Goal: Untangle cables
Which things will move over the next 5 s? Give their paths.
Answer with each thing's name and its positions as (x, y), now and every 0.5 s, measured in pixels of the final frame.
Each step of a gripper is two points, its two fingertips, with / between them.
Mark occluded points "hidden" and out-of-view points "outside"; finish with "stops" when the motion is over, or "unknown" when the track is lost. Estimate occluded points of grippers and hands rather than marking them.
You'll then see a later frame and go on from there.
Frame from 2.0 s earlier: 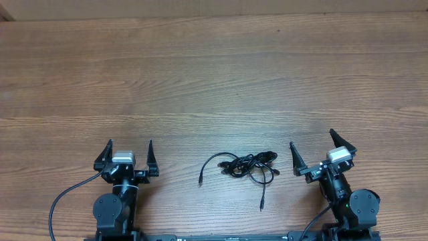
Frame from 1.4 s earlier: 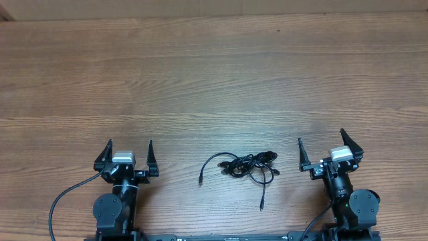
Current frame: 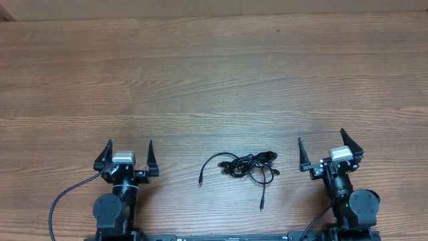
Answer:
robot's left gripper: (113, 141)/(150, 142) (113, 141)/(150, 142) (113, 141)/(150, 142) (113, 141)/(150, 142) (113, 141)/(150, 142) (113, 141)/(150, 142) (114, 142)/(150, 142) (119, 139)/(154, 139) (129, 135)/(160, 136) (135, 133)/(166, 134) (143, 130)/(172, 131)

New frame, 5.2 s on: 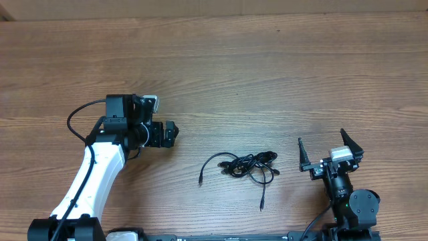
black cable bundle: (247, 166) (247, 166) (247, 166) (247, 166) (248, 166) (248, 165) (256, 155) (264, 143) stops
robot's left gripper: (149, 129)/(177, 131) (169, 133)/(193, 141) (193, 135)/(216, 153) (223, 147)/(237, 172) (230, 152)/(239, 167) (237, 164)/(237, 164) (244, 160)/(244, 160) (250, 147)/(250, 147) (250, 148)/(250, 148) (251, 146)/(252, 146) (254, 147)/(254, 147)
robot's right gripper: (301, 139)/(339, 130) (301, 139)/(339, 130) (301, 139)/(339, 130) (301, 139)/(339, 130) (301, 139)/(339, 130) (301, 139)/(339, 130) (301, 139)/(339, 130) (301, 139)/(339, 130) (301, 139)/(339, 130) (303, 137)/(340, 130) (320, 149)/(353, 147)

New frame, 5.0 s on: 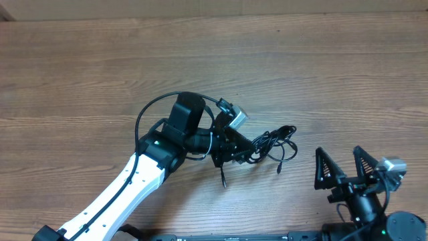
black cable bundle: (265, 146) (275, 143) (284, 159) (285, 157) (284, 133) (286, 134) (289, 138) (287, 140) (287, 137) (287, 131) (289, 128)
robot's left gripper: (254, 147)/(254, 147) (261, 144)/(261, 145) (263, 161)/(263, 161) (263, 159)/(263, 159) (261, 133)/(261, 133) (263, 135)/(263, 135) (269, 140)/(269, 140) (269, 140)/(269, 140) (269, 135)/(269, 135) (270, 128)/(270, 128) (270, 116)/(270, 116)
robot's right gripper: (320, 149)/(353, 147) (293, 165)/(319, 155) (291, 168)/(316, 157) (291, 168)/(316, 157) (294, 165)/(320, 156) (302, 156)/(319, 151) (307, 150)/(309, 149) (325, 155)/(327, 156) (308, 158)/(324, 160) (299, 157)/(315, 157) (296, 156)/(312, 154)

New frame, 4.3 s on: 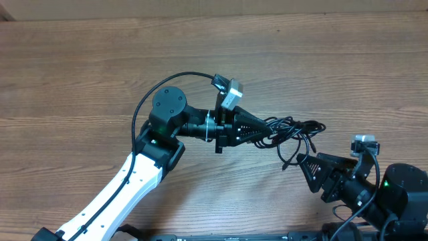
black cable bundle: (286, 133) (288, 129) (291, 126) (290, 125) (284, 124) (283, 118) (274, 119) (271, 121) stops
robot's left gripper: (270, 129)/(270, 129) (269, 117)/(269, 117) (275, 122)/(275, 122) (279, 125)/(279, 125) (273, 118)/(273, 118) (264, 110)/(264, 110) (264, 111)/(264, 111) (264, 111)/(264, 111) (263, 111)/(263, 111) (266, 113)/(266, 113) (268, 113)/(268, 113)
robot's right gripper: (299, 156)/(315, 155) (296, 163)/(311, 162) (305, 145)/(321, 147) (300, 139)/(314, 146) (305, 143)/(320, 152) (324, 149)/(342, 159) (319, 149)/(337, 159) (297, 133)/(311, 138) (282, 132)/(292, 132) (280, 124)/(291, 125) (279, 121)/(291, 127)

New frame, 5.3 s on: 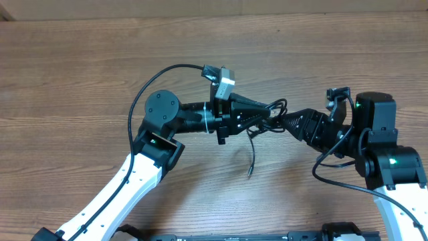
black cable bundle: (267, 122) (267, 122) (258, 113) (253, 112) (257, 121) (266, 126) (267, 125) (258, 116) (277, 122) (269, 124) (253, 128)
robot's left gripper: (269, 111)/(269, 111) (270, 107)/(270, 107) (250, 87)/(250, 87) (251, 93)/(251, 93) (258, 107)/(258, 108) (268, 115)/(268, 115) (262, 107)/(262, 107) (259, 99)/(260, 100) (277, 119)/(277, 119) (266, 107)/(266, 108) (250, 96)/(250, 96)
robot's right gripper: (281, 120)/(293, 128) (282, 124)/(294, 132) (282, 128)/(295, 135) (273, 121)/(284, 121) (273, 117)/(285, 112) (286, 118)/(305, 120) (283, 122)/(302, 122) (274, 133)/(291, 120) (284, 118)/(307, 118) (291, 123)/(316, 129) (289, 130)/(315, 139)

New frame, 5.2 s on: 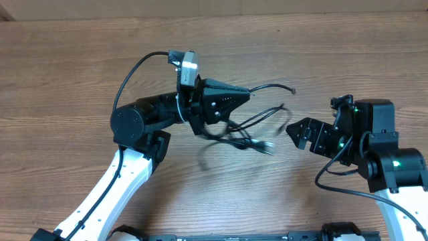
black cable bundle: (243, 129) (236, 126) (222, 121) (217, 119) (224, 124) (235, 130) (236, 135) (236, 137) (241, 131) (241, 129) (242, 127)
robot's left gripper: (249, 94)/(249, 94) (240, 87)/(240, 87) (230, 79)/(230, 79) (230, 74)/(230, 75) (247, 80)/(247, 80) (259, 86)/(259, 86) (251, 71)/(253, 85) (221, 76)/(224, 93) (221, 99)/(227, 108) (190, 111)/(214, 109) (183, 115)/(208, 134)
robot's right gripper: (289, 130)/(316, 138) (279, 112)/(300, 115) (273, 116)/(291, 116) (261, 143)/(272, 121) (241, 154)/(248, 127) (241, 147)/(246, 126) (244, 138)/(244, 138) (246, 137)/(246, 137) (251, 132)/(251, 132) (253, 128)/(253, 128) (253, 124)/(253, 124)

